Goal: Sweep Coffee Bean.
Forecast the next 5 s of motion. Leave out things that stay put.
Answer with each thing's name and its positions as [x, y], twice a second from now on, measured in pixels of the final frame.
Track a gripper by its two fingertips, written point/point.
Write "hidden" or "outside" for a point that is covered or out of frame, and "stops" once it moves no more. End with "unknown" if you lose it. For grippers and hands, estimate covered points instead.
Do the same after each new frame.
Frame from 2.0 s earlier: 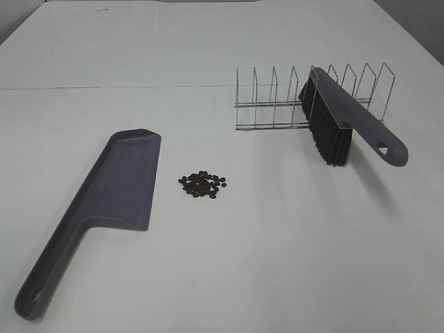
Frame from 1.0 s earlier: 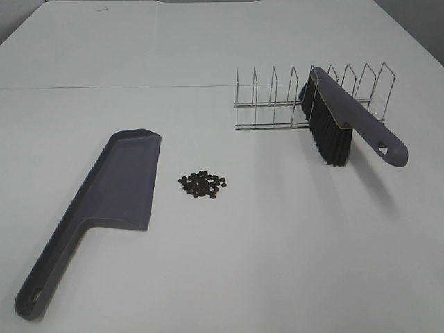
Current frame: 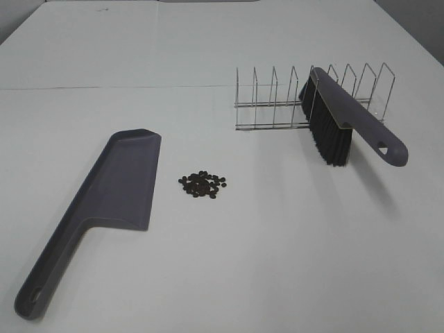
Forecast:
left gripper: outside outside outside outside outside outside [45, 205]/[71, 224] [46, 217]/[77, 232] [47, 231]/[84, 242] [48, 242]/[89, 250] [55, 243]/[81, 250]

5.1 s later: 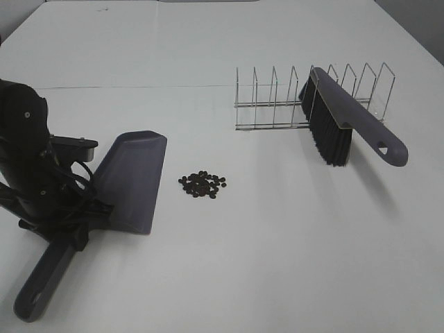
dark gray dustpan: [103, 210] [94, 199] [94, 203] [94, 204] [94, 204] [91, 199] [88, 199] [87, 200] stops
left gripper: [55, 243]/[80, 250] [46, 234]/[72, 241] [42, 235]/[69, 243] [42, 236]/[69, 243] [42, 236]/[69, 243] [38, 231]/[66, 238] [35, 230]/[64, 238] [34, 230]/[63, 238] stops
right gripper: outside outside outside outside outside [373, 71]/[443, 74] [350, 95]/[409, 96] [315, 117]/[363, 114] [322, 122]/[358, 118] stops

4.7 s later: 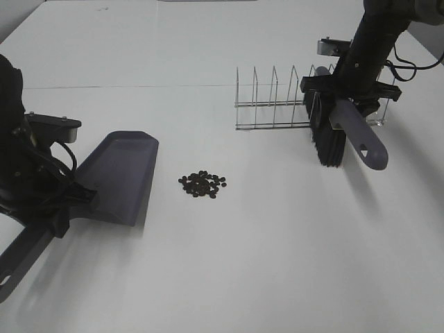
dark gray dustpan: [84, 200] [84, 200] [84, 200] [84, 200] [92, 200] [98, 191] [104, 184] [107, 185] [107, 198] [111, 205] [110, 206]
gray hand brush with black bristles: [339, 122] [343, 121] [343, 121] [343, 121] [358, 117] [358, 117] [357, 118] [357, 122] [348, 135] [340, 152] [309, 167]
pile of coffee beans: [202, 185] [202, 185] [202, 185] [202, 185] [202, 185] [202, 185] [202, 185] [202, 185] [202, 185] [202, 185] [192, 185]
left gripper: [31, 229]/[60, 238] [31, 229]/[60, 238] [31, 229]/[60, 238] [31, 229]/[60, 237] [40, 229]/[70, 237] [49, 220]/[78, 228] [56, 213]/[85, 221] [58, 212]/[87, 221] [60, 226]/[86, 235] [64, 234]/[89, 243] [63, 235]/[88, 244]
right gripper: [323, 123]/[358, 119] [324, 122]/[361, 119] [324, 121]/[359, 116] [324, 119]/[356, 113] [334, 115]/[368, 107] [329, 118]/[366, 106] [326, 121]/[365, 106] [325, 123]/[363, 108] [318, 136]/[353, 122] [310, 151]/[342, 139] [283, 163]/[313, 153]

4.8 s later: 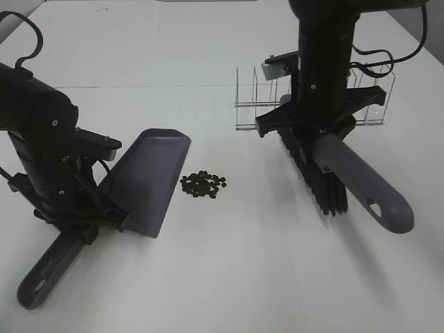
dark gray dustpan: [112, 206] [107, 206] [103, 205] stops
gray hand brush with black bristles: [336, 162] [269, 175] [203, 187] [152, 193] [163, 168] [224, 153] [279, 158] [330, 169] [354, 164] [340, 154] [327, 144]
pile of coffee beans: [203, 185] [177, 187] [151, 188] [128, 190] [119, 188] stops
left gripper: [65, 235]/[90, 244] [61, 235]/[85, 244] [56, 234]/[80, 243] [52, 234]/[76, 243] [52, 234]/[76, 243] [54, 236]/[78, 245] stops
right gripper: [307, 160]/[337, 149] [248, 167]/[278, 159] [189, 174]/[218, 169] [143, 175]/[172, 173] [148, 153]/[181, 150] [203, 144]/[233, 135] [256, 152]/[286, 141] [307, 165]/[337, 152] [333, 160]/[364, 148] [321, 150]/[350, 140] [309, 139]/[336, 131]

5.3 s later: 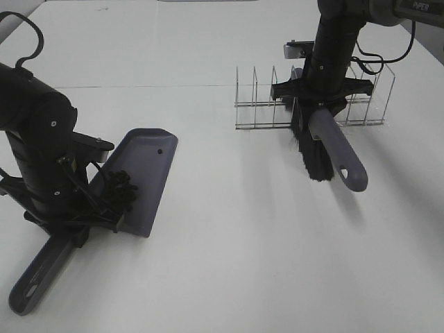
dark gray dustpan: [101, 207] [101, 207] [101, 207] [101, 207] [101, 208] [104, 202] [110, 191] [119, 181] [125, 175] stops
gray hand brush with black bristles: [320, 131] [310, 112] [311, 109] [314, 110] stops
pile of coffee beans: [119, 191] [119, 191] [119, 191] [119, 191] [119, 191] [119, 186] [121, 178] [130, 169] [135, 164] stops
left gripper: [55, 238]/[79, 248] [55, 238]/[79, 248] [55, 238]/[79, 248] [55, 238]/[79, 248] [55, 238]/[79, 248] [58, 234]/[83, 242] [66, 225]/[92, 231] [78, 214]/[102, 219] [80, 209]/[115, 213] [56, 186]/[106, 189] [31, 154]/[83, 157]
right gripper: [303, 129]/[330, 122] [296, 110]/[323, 104] [297, 109]/[324, 103] [287, 109]/[330, 104] [286, 70]/[338, 71] [302, 46]/[358, 52] [316, 53]/[375, 59] [316, 70]/[375, 78] [315, 79]/[373, 89] [315, 80]/[374, 89] [338, 83]/[387, 92]

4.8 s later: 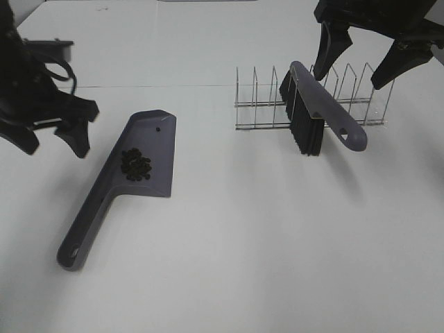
right gripper: [318, 80]/[376, 89] [368, 87]/[404, 97] [419, 93]/[433, 105] outside outside outside outside outside outside outside outside

